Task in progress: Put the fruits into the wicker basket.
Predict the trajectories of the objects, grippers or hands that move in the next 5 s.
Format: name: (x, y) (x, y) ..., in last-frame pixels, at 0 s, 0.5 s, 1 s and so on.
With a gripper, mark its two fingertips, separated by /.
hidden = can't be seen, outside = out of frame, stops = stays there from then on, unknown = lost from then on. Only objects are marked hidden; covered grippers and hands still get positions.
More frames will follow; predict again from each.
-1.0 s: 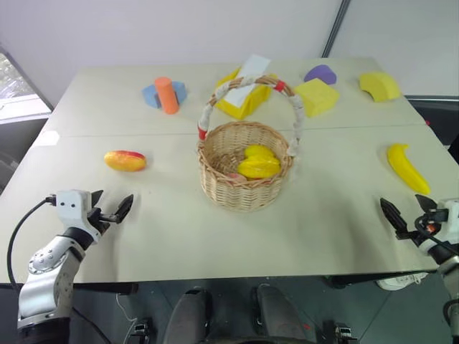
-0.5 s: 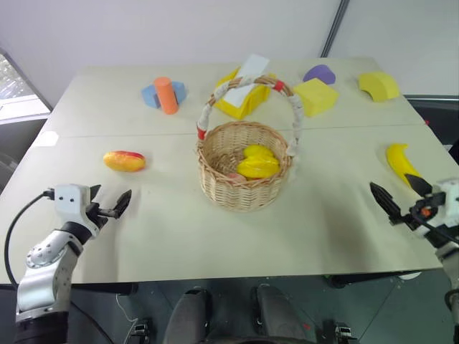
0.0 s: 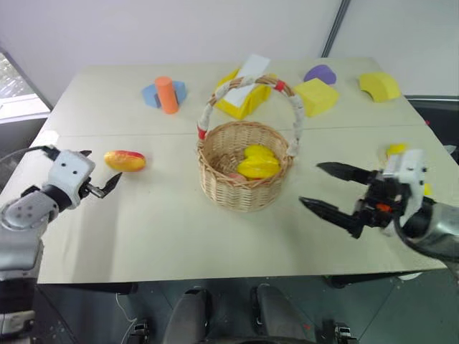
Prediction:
red-yellow mango: (125, 161) (125, 161) (125, 154) (169, 141) (252, 141) (231, 161) hidden hidden (225, 160) stops
yellow banana: (406, 168) (406, 168) (406, 168) (406, 168) hidden (406, 168) (393, 165) (337, 162) (282, 158) (257, 155) (252, 153)
yellow starfruit: (259, 167) (259, 167) (259, 167) (259, 167) (260, 167) (263, 166) (259, 166) (260, 161) (261, 156) stops
yellow lemon: (259, 153) (259, 153) (259, 153) (259, 153) (260, 153) (261, 153) (256, 152) (251, 148) (246, 143) stops
pink peach: (236, 180) (236, 180) (236, 180) (236, 180) (237, 180) (239, 179) hidden hidden (245, 175) stops
left gripper: (92, 151)/(122, 172) (116, 148)/(129, 173) (126, 143)/(136, 162) (168, 130)/(182, 148) (257, 126)/(275, 151) (268, 141)/(286, 176) (264, 153)/(282, 187) (235, 149)/(253, 181) (205, 145)/(224, 175) (206, 145)/(224, 174) (209, 144)/(228, 173)
right gripper: (298, 198)/(316, 165) (266, 201)/(280, 160) (259, 202)/(273, 159) (275, 189)/(292, 148) (314, 173)/(338, 144) (378, 172)/(407, 165) (384, 173)/(405, 164) (335, 176)/(351, 164) (286, 178)/(296, 165) (270, 168)/(282, 155) (275, 151)/(292, 138)

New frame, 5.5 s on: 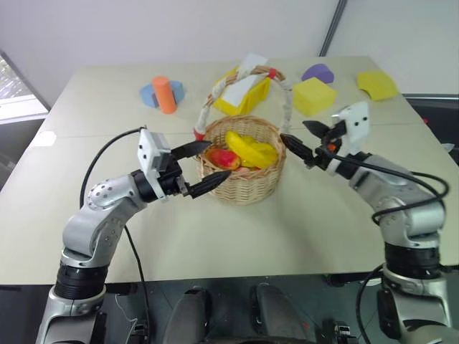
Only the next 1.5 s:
red-yellow mango: (222, 158) (239, 150) (298, 125) (356, 126)
yellow banana: (247, 150) (263, 144) (325, 127) (379, 135)
wicker basket: (242, 147) (261, 140) (327, 122) (380, 129)
yellow starfruit: (258, 154) (275, 150) (338, 136) (394, 145)
yellow lemon: (244, 144) (247, 143) hidden (388, 135)
left gripper: (212, 143)/(232, 171) (214, 145)/(235, 172) (219, 145)/(239, 172) (224, 144)/(243, 171)
right gripper: (280, 134)/(303, 122) (296, 122)/(309, 117) (368, 121)/(374, 109) (423, 130)/(429, 120)

